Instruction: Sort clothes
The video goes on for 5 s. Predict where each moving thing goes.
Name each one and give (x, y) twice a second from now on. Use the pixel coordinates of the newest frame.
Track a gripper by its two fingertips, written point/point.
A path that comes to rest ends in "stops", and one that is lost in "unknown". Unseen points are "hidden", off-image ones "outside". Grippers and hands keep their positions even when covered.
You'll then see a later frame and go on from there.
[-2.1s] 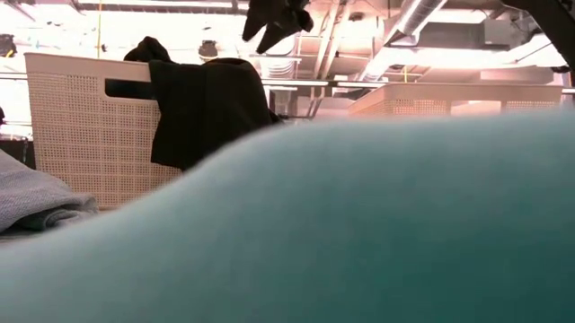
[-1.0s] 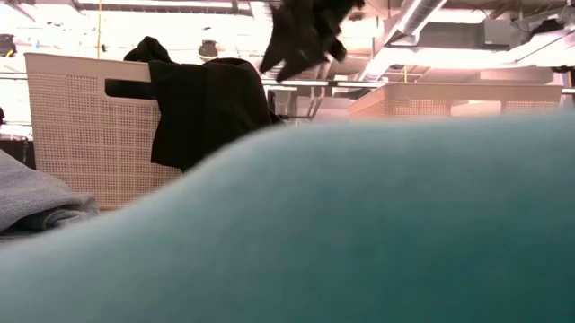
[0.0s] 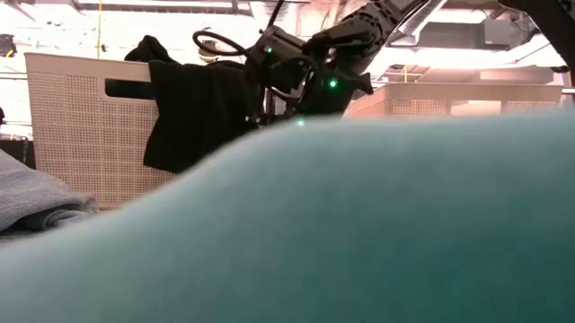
black garment: (207, 113) (211, 109) (216, 104) (231, 86) (224, 84) (217, 83) (210, 99) stops
robot's right gripper: (252, 210)/(273, 208) (256, 218)/(260, 218) (246, 141)/(246, 142) (254, 11)/(254, 11) outside outside (176, 35)/(177, 36) (161, 16)/(178, 36) outside/(217, 2) (202, 13)/(217, 26) (214, 40)/(234, 48)

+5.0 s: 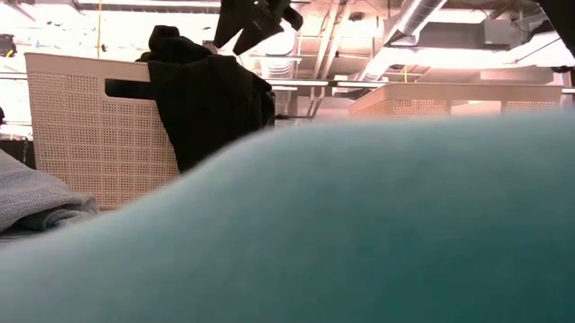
black garment: (210, 99) (210, 99) (210, 99) (210, 101) (205, 98) (188, 74) (196, 59) (199, 45) (183, 60) (185, 63) (186, 67)
robot's right gripper: (214, 40)/(234, 48) (213, 68)/(238, 78) (215, 117)/(241, 127) (219, 128)/(242, 138) (211, 114)/(213, 115) (173, 14)/(173, 14) outside outside outside (155, 20)/(156, 21) (154, 48)/(168, 61)

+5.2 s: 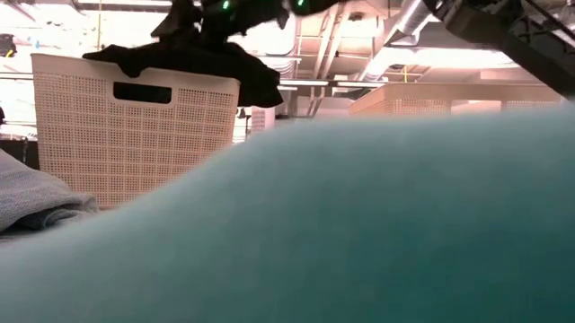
black garment: (187, 68) (187, 69) (187, 70) (187, 70) (183, 71) (164, 77) (159, 79) (155, 78) stops
white perforated basket: (136, 135) (136, 135) (136, 135) (136, 135) (134, 135) (125, 135) (123, 134) (120, 134) stops
robot's right gripper: (153, 28)/(172, 47) (190, 41)/(209, 53) outside (252, 35)/(253, 36) (190, 58)/(190, 58) (169, 97)/(169, 97) (166, 87)/(166, 87) (154, 56)/(157, 58) (166, 62)/(169, 63) outside outside

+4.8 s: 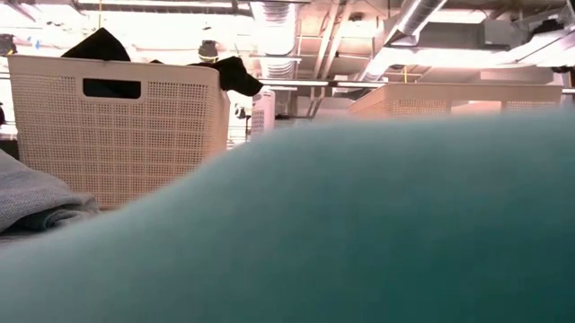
black garment: (152, 77) (152, 77) (152, 77) (152, 77) (152, 77) (152, 77) (152, 77) (152, 77) (152, 77) (152, 77) (168, 79)
white perforated basket: (119, 134) (119, 134) (119, 134) (119, 134) (119, 134) (119, 134) (119, 134) (119, 134) (119, 134) (119, 134) (133, 134)
light blue denim garment: (34, 201) (34, 201) (34, 201) (34, 201) (30, 204) (29, 192) (41, 188) (126, 137) (253, 44) (348, 15) (400, 24)
robot's left gripper: outside outside (7, 30)/outside outside outside outside outside (52, 53)/(41, 43) outside outside outside

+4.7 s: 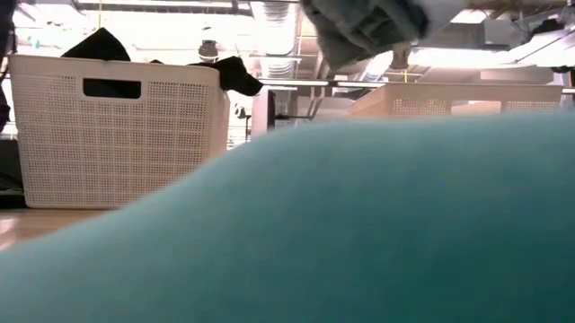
black garment: (152, 77) (179, 81) (187, 82) (195, 84) (202, 85) stops
white perforated basket: (119, 134) (143, 135) (153, 135) (163, 136) (171, 136) stops
light blue denim garment: (377, 20) (415, 27) (420, 52) (424, 77) (428, 97) hidden hidden hidden hidden hidden hidden
robot's left gripper: outside outside (377, 0)/outside (388, 22)/(390, 17) (386, 30)/(393, 7) outside outside outside outside outside outside

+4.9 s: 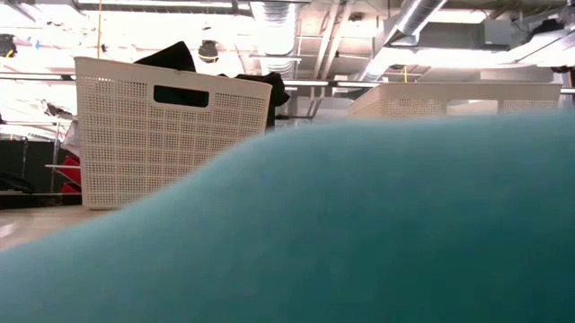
teal garment: (337, 231) (337, 231) (337, 238) (336, 250) (325, 244) (314, 233) (361, 158) (409, 98) (423, 83) (432, 71) (440, 59)
robot's right gripper: outside (437, 7)/(415, 43) (468, 168)/(450, 174) (453, 260)/(450, 249) (424, 286)/(428, 276) (414, 284)/(414, 284) (353, 60)/(353, 60) outside outside outside outside

